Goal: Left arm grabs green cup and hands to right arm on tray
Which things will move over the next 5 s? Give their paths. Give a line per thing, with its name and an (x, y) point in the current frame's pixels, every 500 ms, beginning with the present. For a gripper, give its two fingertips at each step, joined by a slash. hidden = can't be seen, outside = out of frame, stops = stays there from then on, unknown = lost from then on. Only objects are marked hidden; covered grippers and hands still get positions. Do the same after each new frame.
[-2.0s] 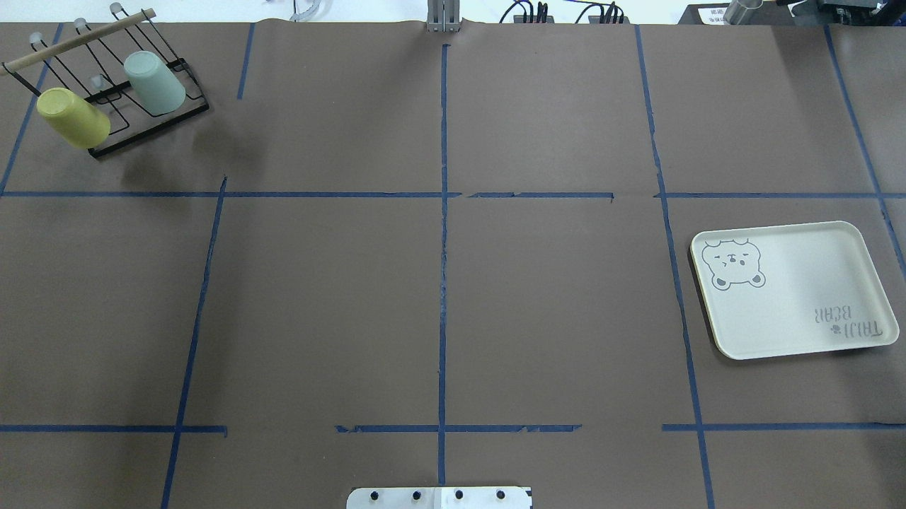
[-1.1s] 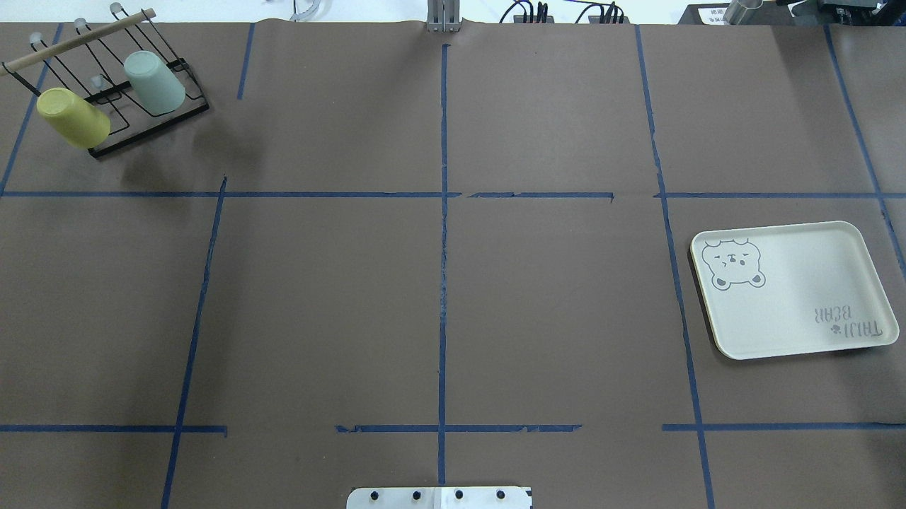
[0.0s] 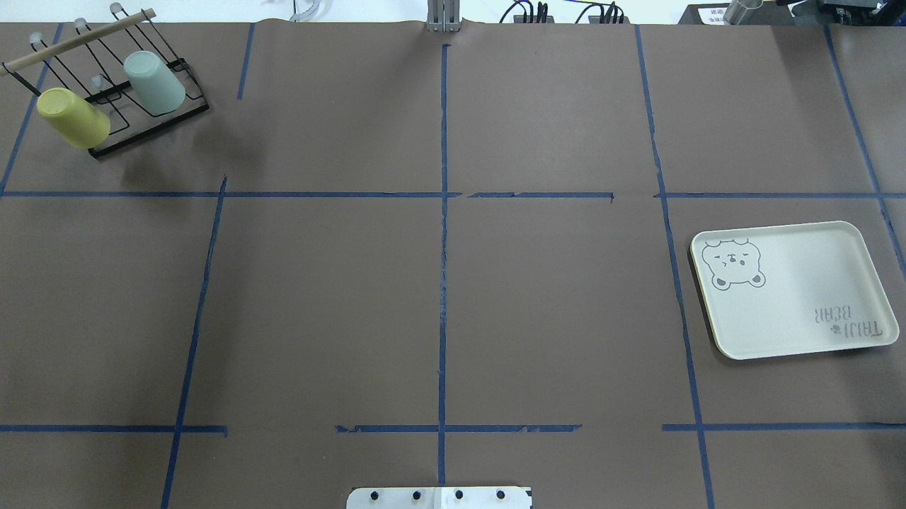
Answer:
robot's left gripper: outside outside outside outside outside (39, 55)/(100, 62) (84, 46)/(141, 58) (109, 53)/(164, 66) (121, 61)/(173, 73) (126, 69)/(176, 81) (131, 69)/(177, 80)

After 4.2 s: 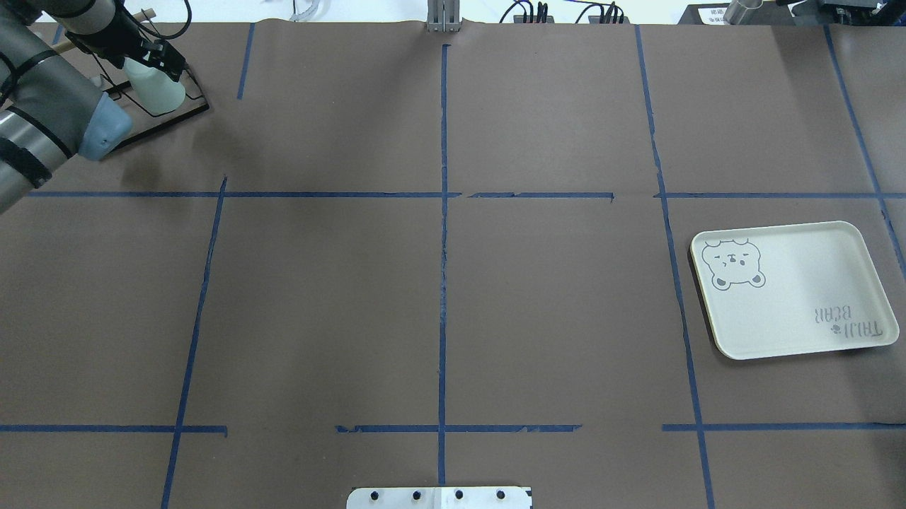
pale green cup: (154, 82) (148, 73) (141, 65) (135, 56) (118, 47) (151, 57) (230, 89) (311, 121) (383, 150) (400, 173) (398, 217)
robot's left gripper: (123, 65)/(176, 77) (127, 70)/(177, 82) (130, 65)/(172, 76) (111, 38)/(150, 48) (89, 27)/(131, 36) (121, 41)/(164, 41) (237, 104)/(275, 90) (322, 142)/(353, 119) (362, 154)/(385, 127) (383, 183)/(400, 150) (387, 226)/(395, 187)
robot's right gripper: outside outside outside outside outside outside (847, 258)/(885, 243) (692, 220)/(734, 215) (607, 225)/(639, 241) (550, 231)/(567, 265) (502, 256)/(516, 292)

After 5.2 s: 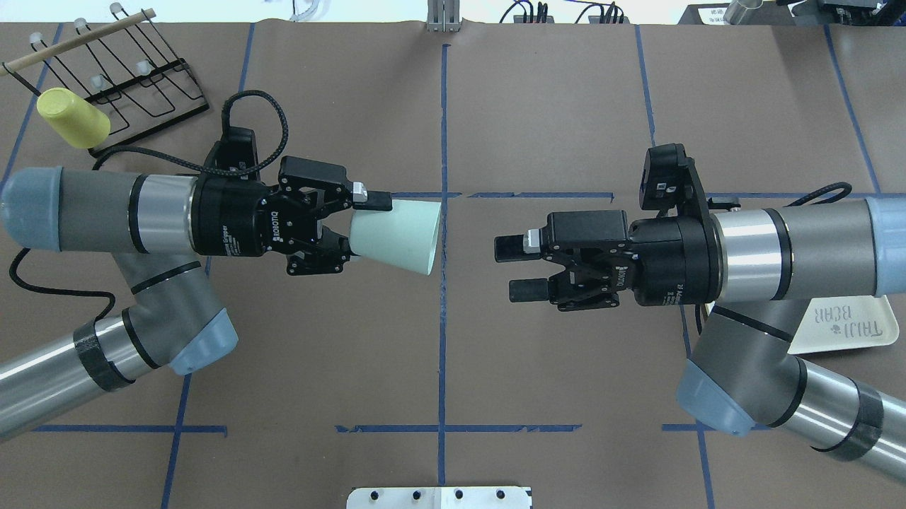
pale green cup: (395, 235) (401, 250) (406, 266) (410, 277) (412, 283) (412, 288) (413, 279) (445, 272) (565, 239) (651, 230) (722, 226)
robot's left gripper: (388, 244)/(393, 204) (395, 275)/(400, 234) (401, 278)/(404, 237) (404, 286)/(408, 245) (408, 293)/(412, 252) (408, 295)/(411, 253) (403, 296)/(407, 245) (397, 294)/(400, 235) (366, 277)/(367, 220) (317, 203)/(322, 146) (274, 166)/(297, 120)
robot's right gripper: (494, 251)/(508, 289) (470, 222)/(480, 270) (446, 236)/(456, 285) (436, 216)/(444, 267) (430, 223)/(439, 270) (419, 249)/(424, 270) (422, 261)/(422, 263) (436, 258)/(436, 260) (580, 222)/(580, 223) (664, 218)/(664, 219) (715, 217)/(716, 217)

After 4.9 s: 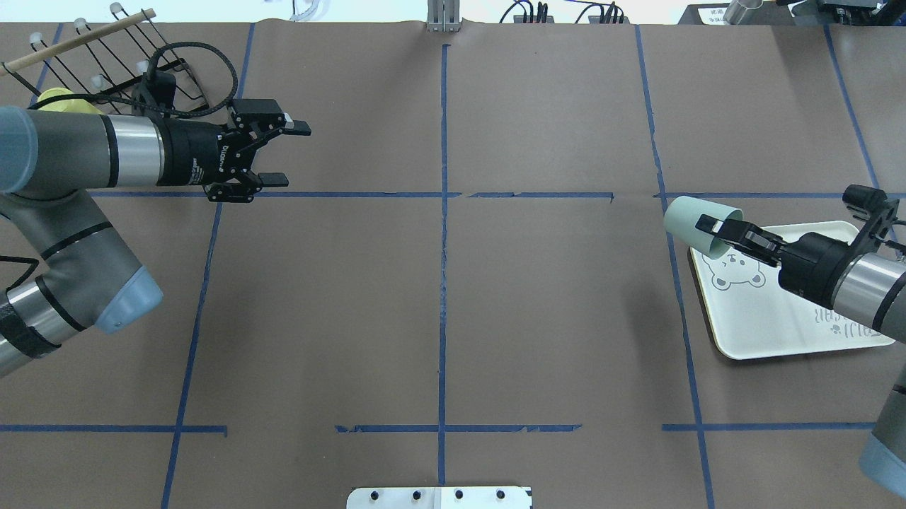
pale green cup: (702, 226) (809, 225) (840, 262) (817, 286) stops
robot's left gripper: (286, 175)/(306, 129) (201, 150)/(237, 116) (127, 184)/(178, 167) (76, 212)/(133, 201) (72, 212)/(130, 202) (72, 211)/(130, 201) (22, 223)/(83, 221) outside outside outside outside
robot's right gripper: (702, 219)/(703, 220) (805, 219)/(806, 219) (827, 263)/(828, 263) (800, 292)/(801, 292) (801, 291)/(804, 291) (791, 280)/(832, 275) (837, 245)/(891, 238) outside outside outside outside

